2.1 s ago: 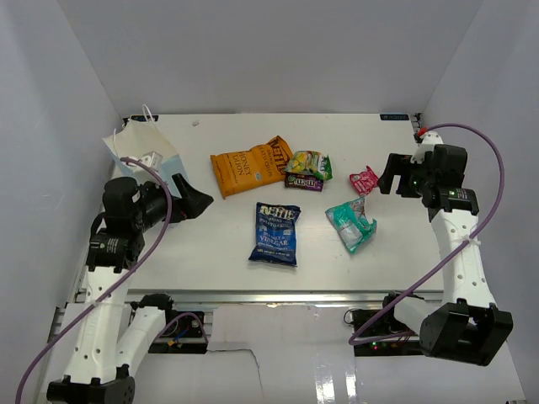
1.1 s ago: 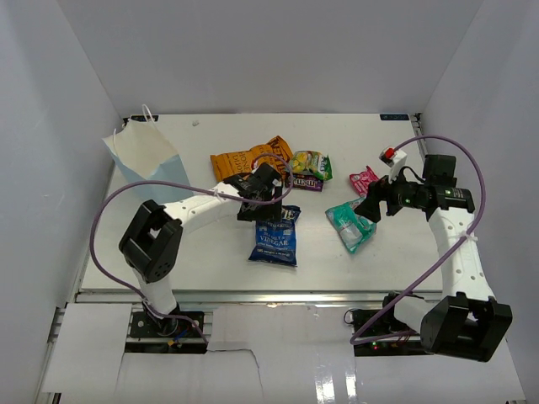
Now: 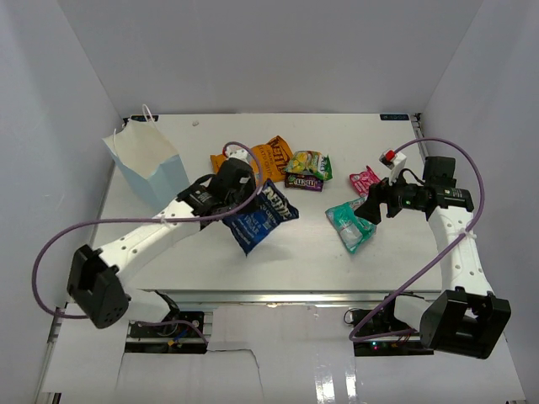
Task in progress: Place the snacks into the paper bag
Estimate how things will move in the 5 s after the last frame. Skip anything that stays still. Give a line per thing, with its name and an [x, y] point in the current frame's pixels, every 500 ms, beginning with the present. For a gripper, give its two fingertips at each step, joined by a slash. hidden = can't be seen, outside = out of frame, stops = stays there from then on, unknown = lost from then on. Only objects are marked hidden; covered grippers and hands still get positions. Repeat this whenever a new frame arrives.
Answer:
blue Kettle chip bag: [259, 216] [201, 117] [136, 95] [125, 110] [137, 135] [146, 157] [148, 167] hidden [147, 168] stops
teal snack pouch: [351, 223] [351, 223] [351, 223] [351, 223] [351, 223] [351, 223] [351, 223] [351, 223] [350, 224] [344, 224] [332, 225]
robot's left gripper: [260, 203]/[260, 203] [190, 104]/[190, 104] [123, 81]/[123, 81] [101, 98]/[101, 98] [121, 124]/[121, 124] [125, 140]/[130, 135] [120, 138]/[143, 117] [191, 165]/[211, 157] [247, 217]/[264, 212] [269, 235]/[287, 226] [294, 230]/[311, 217]
robot's right gripper: [355, 212]/[371, 199] [354, 210]/[370, 197] [354, 209]/[369, 196] [354, 209]/[369, 197] [354, 209]/[370, 197] [354, 209]/[370, 197] [353, 211]/[368, 200] [361, 203]/[380, 197] [350, 230]/[365, 219] [352, 229]/[354, 227] [336, 228]/[336, 228]

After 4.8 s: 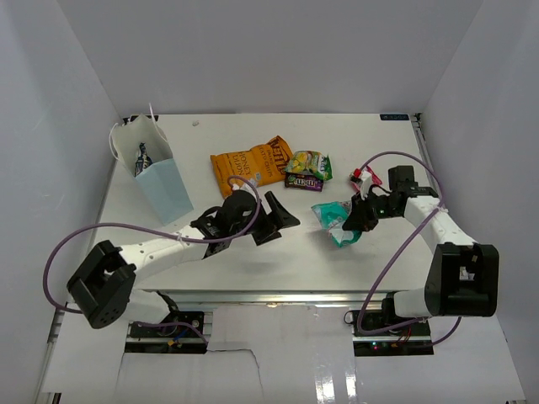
teal snack pouch: [338, 222] [325, 229] [312, 235] [217, 145] [149, 99] [139, 140] [149, 163] hidden [150, 165] stops
small pink candy packet: [365, 181] [365, 181] [365, 181] [365, 181] [365, 181] [365, 181] [365, 181] [365, 181] [365, 181] [363, 181] [356, 201]
robot's left gripper: [281, 234]/[299, 222] [310, 223]/[324, 213] [305, 222]/[308, 220] [215, 128]/[219, 126] [118, 85]/[123, 82] [121, 118]/[125, 115] [124, 120]/[149, 105] [159, 131]/[180, 122] [217, 187]/[231, 179] [256, 211]/[273, 203] [294, 223]/[313, 218]
robot's right gripper: [343, 227]/[343, 226] [330, 231]/[330, 231] [327, 231]/[331, 219] [334, 215]/[340, 200] [336, 219]/[343, 204] [338, 221]/[346, 208] [344, 215]/[356, 205] [360, 181]/[381, 180] [361, 179]/[377, 174] [365, 183]/[370, 181] [360, 204]/[361, 204]

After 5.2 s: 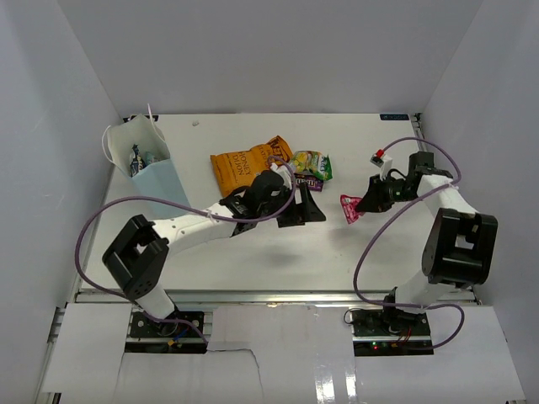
small pink candy packet: [353, 208] [340, 219] [339, 224] [310, 206] [197, 121] [117, 90] hidden hidden hidden hidden hidden
purple M&M's packet: [304, 182] [304, 182] [304, 182] [304, 182] [304, 182] [304, 182] [304, 182] [304, 182] [304, 182] [303, 183] [313, 190]
robot's left gripper: [305, 223]/[325, 219] [327, 226]/[339, 225] [336, 229]/[338, 229] [316, 223]/[316, 223] [192, 119]/[192, 119] [125, 112]/[125, 112] [134, 140]/[150, 126] [144, 146]/[166, 135] [188, 196]/[202, 187] [228, 208]/[243, 201] [266, 212]/[285, 204]
robot's right gripper: [356, 209]/[356, 208] [343, 218]/[343, 217] [342, 223]/[342, 222] [340, 221]/[345, 209] [341, 215]/[348, 203] [343, 215]/[350, 204] [343, 211]/[352, 203] [326, 169]/[338, 171] [320, 164]/[338, 174] [313, 168]/[320, 176] [323, 168]/[324, 169]

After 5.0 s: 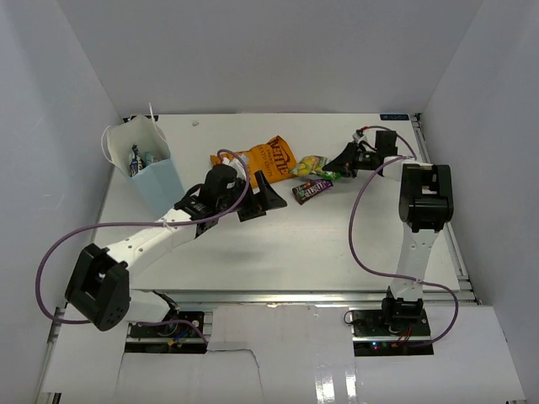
green and yellow candy bag: [316, 167] [328, 190] [331, 213] [333, 213] [304, 194] [255, 165] [199, 133] [161, 127] [130, 126] [154, 162] [156, 167]
purple M&M's packet: [312, 189] [326, 208] [330, 230] [333, 232] [336, 233] stops
robot's left gripper: [266, 212]/[285, 204] [290, 209]/[307, 197] [301, 215]/[318, 202] [318, 213]/[331, 204] [325, 210]/[328, 208] [294, 203]/[297, 203] [177, 117]/[180, 116] [102, 102]/[104, 100] [116, 124]/[118, 122] [112, 133]/[131, 120] [105, 117]/[132, 100]
robot's right gripper: [323, 168]/[324, 169] [334, 194]/[334, 194] [338, 213]/[338, 213] [338, 212]/[338, 212] [340, 219]/[340, 217] [347, 212]/[355, 199] [354, 198]/[368, 178] [351, 210]/[365, 191] [350, 215]/[363, 197] [349, 213]/[361, 197] [340, 210]/[357, 202]

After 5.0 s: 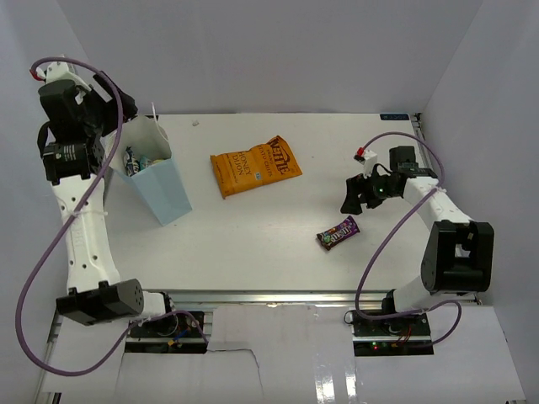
purple M&M's packet: [338, 233] [338, 233] [338, 233] [339, 234] [339, 234] [330, 232] [303, 213] [257, 175] [213, 142] [176, 153] [145, 165]
robot's left gripper: [104, 116]/[131, 99] [176, 166]/[193, 159] [229, 216]/[246, 208] [244, 242]/[262, 232] [265, 251]/[285, 241] [299, 234]/[318, 220] [311, 224]/[319, 217] [301, 217]/[303, 215] [188, 119]/[191, 116] [112, 106]/[115, 102] [120, 138]/[140, 120]
robot's right gripper: [341, 211]/[357, 202] [349, 232]/[354, 212] [345, 229]/[339, 209] [345, 235]/[342, 224] [343, 233]/[343, 232] [334, 231]/[334, 230] [325, 228]/[325, 227] [320, 226]/[324, 214] [323, 217]/[329, 202] [324, 223]/[330, 208] [317, 209]/[324, 198]

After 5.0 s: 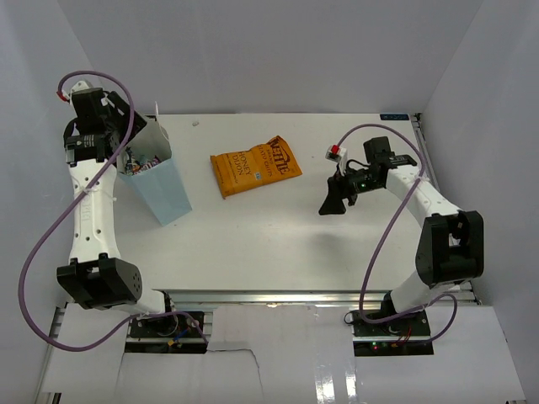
orange Kettle chip bag: [255, 167] [255, 167] [255, 167] [254, 168] [265, 177] [286, 189] [306, 201] [309, 200] [289, 198] [203, 114] [131, 65]
robot's left gripper: [121, 139]/[140, 121] [135, 139]/[159, 125] [182, 200]/[199, 192] [189, 203]/[203, 195] [219, 210]/[232, 203] [289, 218]/[312, 227] [310, 220]/[336, 238] [302, 209]/[313, 211] [286, 202]/[286, 202] [207, 121]/[207, 121] [120, 61]/[120, 61]
robot's right gripper: [318, 212]/[325, 201] [292, 154]/[307, 151] [282, 140]/[299, 142] [278, 150]/[284, 152] [293, 155]/[294, 155] [312, 178]/[312, 178] [312, 184]/[312, 184] [312, 181]/[312, 181] [317, 163]/[322, 157] [329, 197]/[341, 180] [329, 214]/[340, 197]

